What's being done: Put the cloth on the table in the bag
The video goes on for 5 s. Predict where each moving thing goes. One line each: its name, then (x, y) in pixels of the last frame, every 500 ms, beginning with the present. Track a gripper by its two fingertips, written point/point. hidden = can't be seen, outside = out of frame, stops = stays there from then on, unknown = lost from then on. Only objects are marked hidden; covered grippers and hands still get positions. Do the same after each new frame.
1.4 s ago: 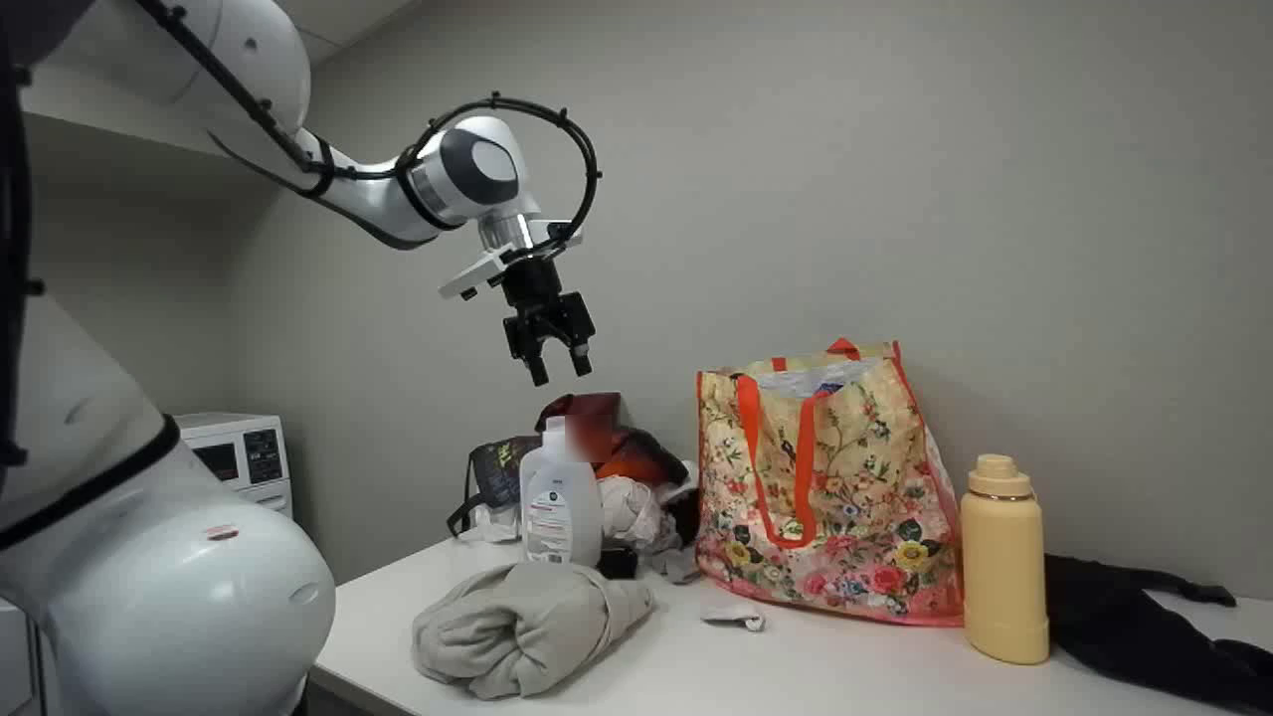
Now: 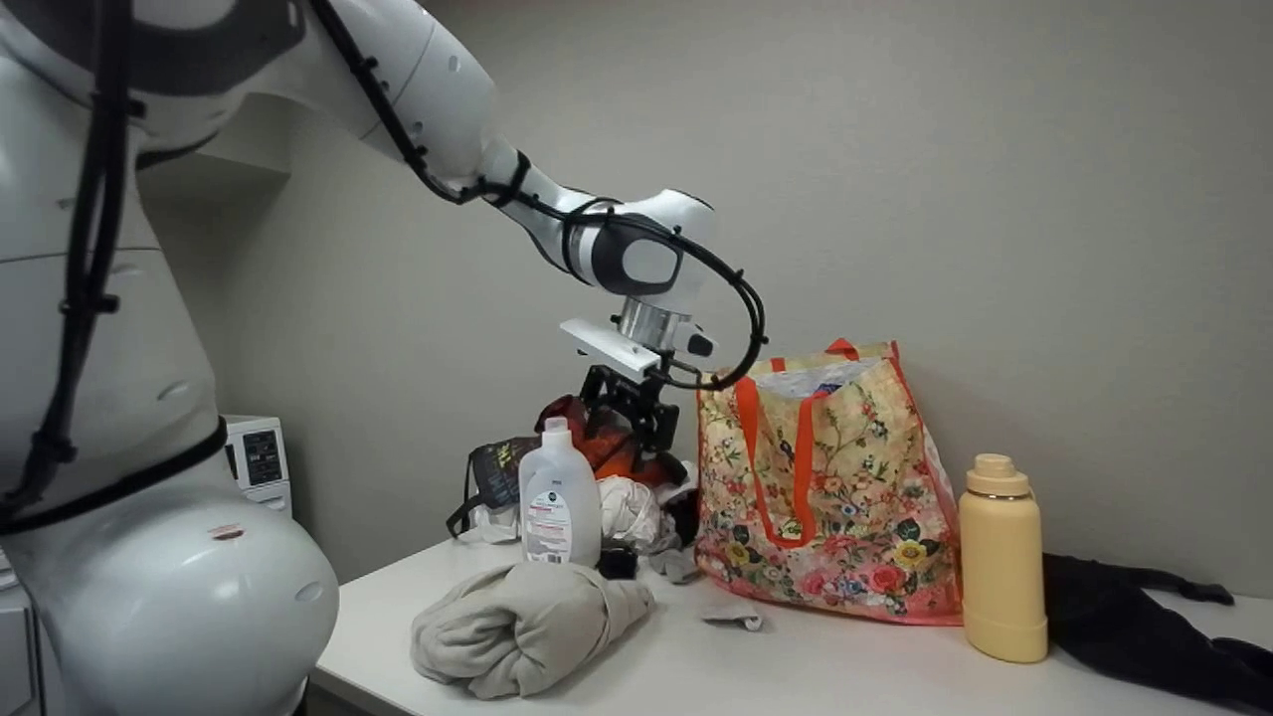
grey cloth: (527, 626) (527, 626) (527, 626) (526, 626) (521, 626) (502, 619) (499, 615) (510, 607) (516, 547) (520, 482) (558, 394)
gripper: (636, 470)/(592, 439) (610, 548)/(573, 499) (572, 612)/(542, 552) (560, 642)/(535, 579) (565, 672)/(537, 610) (517, 655)/(497, 595) (505, 638)/(496, 610) (528, 604)/(526, 597) (551, 508)/(547, 502) (515, 393)/(510, 387) (542, 284)/(537, 280)

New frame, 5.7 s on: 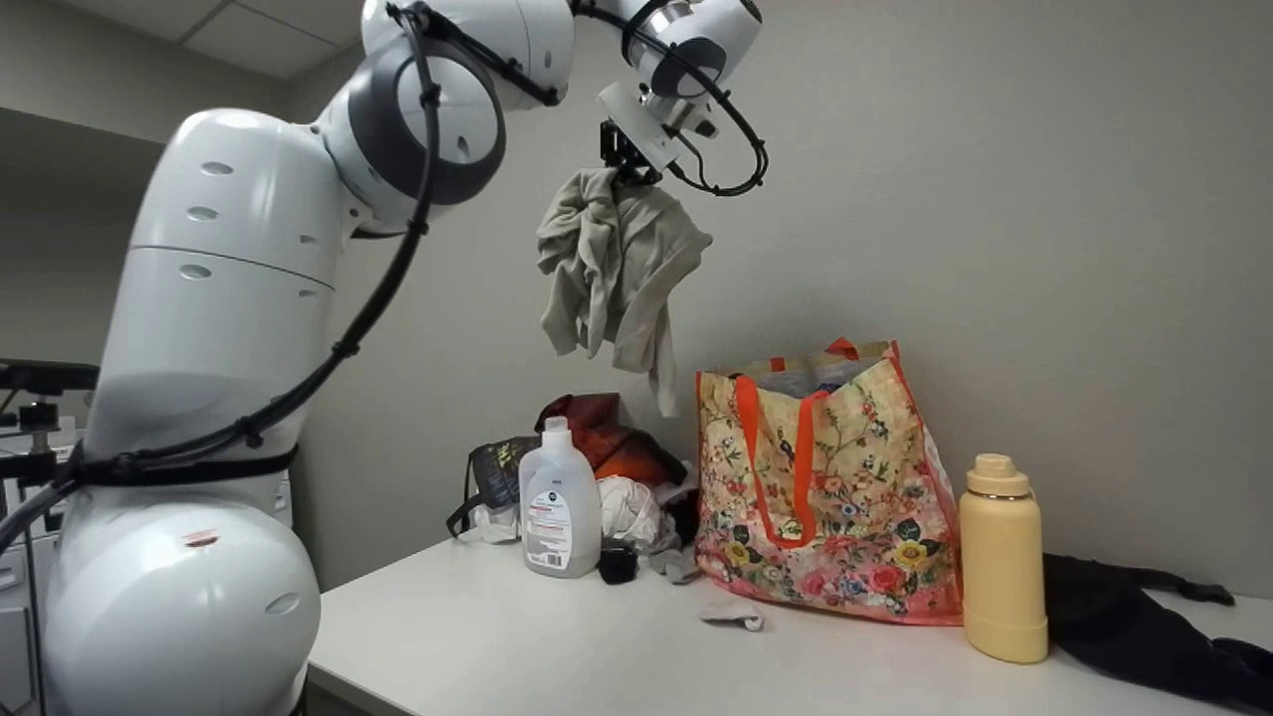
grey cloth: (621, 268) (700, 226) (771, 243) (802, 307) (803, 346) (803, 386) (785, 406) (760, 414) (770, 427) stops
gripper: (609, 190)/(605, 185) (680, 133)/(675, 129) (748, 148)/(743, 145) (791, 226)/(787, 223) (815, 299)/(811, 296) (798, 365)/(793, 361) (721, 339)/(716, 337) (689, 382)/(684, 379) (718, 380)/(713, 377) (739, 394)/(722, 381) (763, 370)/(726, 345)

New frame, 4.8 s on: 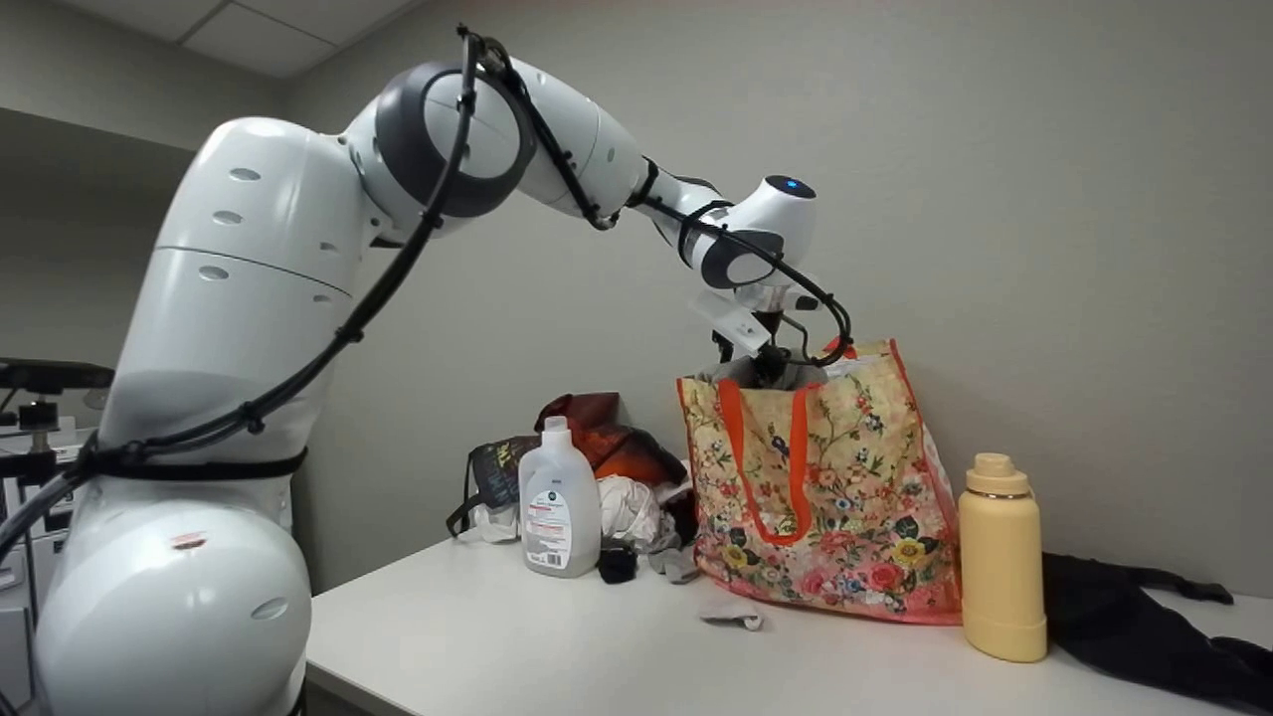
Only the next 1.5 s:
gripper: (756, 389)/(726, 367) (753, 326)/(714, 307) (696, 262)/(655, 252) (646, 222)/(602, 216)

